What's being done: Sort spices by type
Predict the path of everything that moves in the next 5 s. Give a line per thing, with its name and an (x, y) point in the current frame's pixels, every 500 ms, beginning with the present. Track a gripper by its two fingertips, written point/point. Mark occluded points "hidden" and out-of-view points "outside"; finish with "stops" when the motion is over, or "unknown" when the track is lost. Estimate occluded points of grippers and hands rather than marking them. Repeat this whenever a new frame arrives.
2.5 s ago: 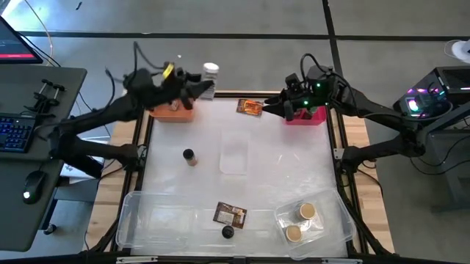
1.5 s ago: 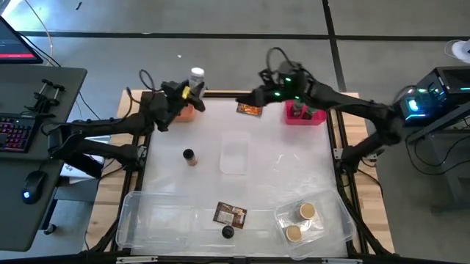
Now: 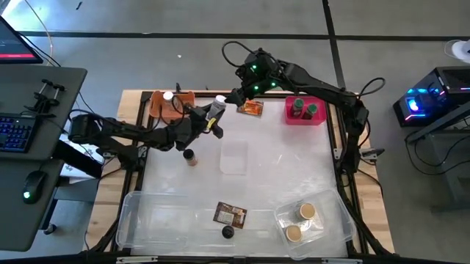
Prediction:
white-capped spice bottle: (216, 109) (212, 94) (208, 79) (204, 64) (212, 57) (202, 65) (209, 71) (217, 77) (218, 77) (225, 77) (235, 89)
robot's left gripper: (217, 104)/(223, 108) (226, 102)/(232, 107) (209, 85)/(214, 85) (207, 62)/(205, 59) (214, 53)/(213, 53) (210, 56)/(206, 61) (214, 66)/(211, 73) (222, 72)/(220, 79) (222, 70)/(220, 77) (222, 66)/(217, 80) (215, 81)/(213, 93)
robot's right gripper: (225, 102)/(231, 97) (224, 104)/(231, 99) (229, 87)/(236, 79) (215, 92)/(221, 77) (214, 80)/(224, 66) (219, 83)/(224, 73) (218, 93)/(219, 83) (214, 97)/(215, 87) (214, 94)/(216, 86) (220, 89)/(222, 82) (235, 103)/(236, 94)

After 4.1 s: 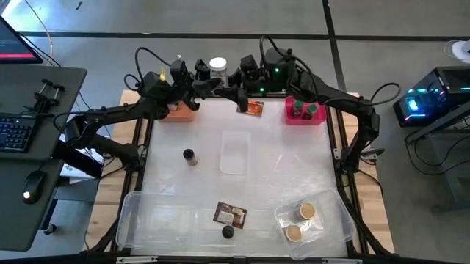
white-capped spice bottle: (218, 76) (226, 77) (239, 101) (239, 124) (237, 131) (235, 131) (234, 131) (233, 130) (222, 117) (206, 98) hidden
robot's left gripper: (222, 69)/(220, 76) (220, 66)/(217, 79) (217, 89)/(215, 102) (227, 114)/(225, 130) (235, 121)/(232, 139) (239, 124)/(237, 140) (239, 127)/(238, 139) (237, 129)/(237, 138) (229, 126)/(229, 134) (188, 90)/(194, 96) (176, 94)/(183, 96)
robot's right gripper: (214, 93)/(216, 86) (222, 88)/(224, 81) (241, 114)/(242, 106) (244, 135)/(245, 127) (243, 140)/(244, 131) (241, 143)/(242, 134) (241, 143)/(241, 135) (240, 142)/(240, 133) (239, 141)/(241, 124) (244, 126)/(250, 109) (245, 127)/(250, 110)

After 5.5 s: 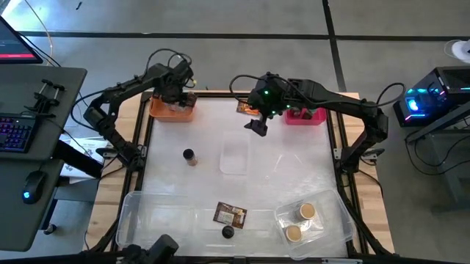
robot's left gripper: (175, 103)/(182, 105) (176, 101)/(183, 102) (177, 103)/(184, 104) (177, 105)/(184, 106) (176, 106)/(185, 107) (178, 106)/(186, 108) (173, 105)/(182, 106) (182, 109)/(190, 111) (193, 146)/(195, 156) (186, 147)/(187, 159) (188, 146)/(188, 159)
robot's right gripper: (245, 127)/(250, 110) (243, 126)/(248, 109) (239, 124)/(245, 108) (238, 124)/(245, 108) (238, 124)/(245, 108) (238, 124)/(245, 108) (238, 124)/(245, 108) (241, 116)/(248, 99) (259, 107)/(269, 91) (259, 107)/(268, 92) (258, 111)/(267, 96)

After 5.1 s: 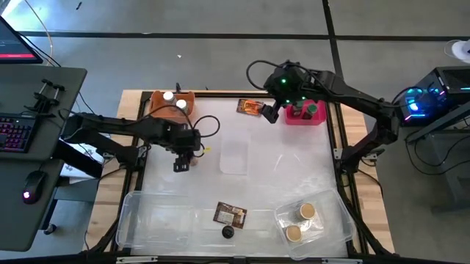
black-capped jar with orange label: (190, 157) (190, 157) (190, 158) (201, 137) (213, 116) (224, 95) (136, 71) (122, 58) (194, 83) (234, 126) hidden
robot's left gripper: (190, 145)/(190, 159) (191, 147)/(189, 161) (190, 151)/(188, 164) (192, 151)/(191, 158) (204, 107)/(208, 110) (214, 90)/(216, 91) (144, 45)/(134, 57) (99, 57)/(90, 72) (214, 60)/(217, 66) (233, 123)/(235, 130) (236, 141)/(236, 149)
robot's right gripper: (257, 111)/(267, 96) (257, 112)/(266, 97) (257, 112)/(266, 97) (257, 112)/(267, 96) (263, 104)/(274, 90) (264, 103)/(275, 89) (264, 103)/(275, 89) (264, 103)/(275, 89) (268, 97)/(282, 84) (281, 90)/(296, 79) (282, 94)/(297, 83)

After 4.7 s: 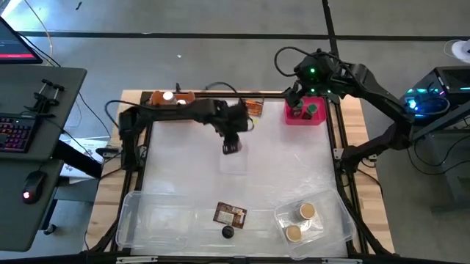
robot's left gripper: (236, 135)/(236, 142) (236, 142)/(236, 150) (236, 139)/(236, 153) (232, 121)/(235, 136) (206, 108)/(212, 125) (181, 118)/(187, 132) (188, 132)/(194, 146) (195, 134)/(200, 149) stops
robot's right gripper: (282, 94)/(297, 82) (282, 94)/(297, 83) (282, 94)/(297, 83) (282, 95)/(297, 83) (270, 118)/(272, 101) (229, 193)/(230, 173) (229, 238)/(235, 217) (232, 237)/(234, 214) (229, 241)/(224, 219) (229, 240)/(225, 222) (228, 232)/(226, 220)

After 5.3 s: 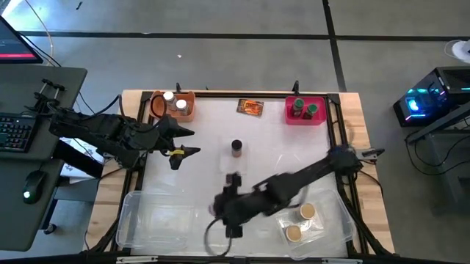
black-capped jar with purple label: (219, 208) (232, 154) (243, 144) (237, 188) (235, 165) hidden hidden hidden hidden hidden hidden
robot's left gripper: (195, 133)/(200, 149) (193, 129)/(200, 143) (192, 129)/(199, 143) (190, 129)/(198, 143) (187, 122)/(198, 133) (191, 124)/(202, 135) (193, 127)/(204, 140) stops
robot's right gripper: (216, 214)/(216, 201) (246, 142)/(255, 136) (232, 145)/(240, 135) (247, 225)/(238, 211) (234, 163)/(236, 150) (231, 159)/(233, 149) (230, 158)/(233, 149) (233, 153)/(241, 148) (232, 155)/(241, 152) (230, 159)/(243, 155) (232, 157)/(247, 151)

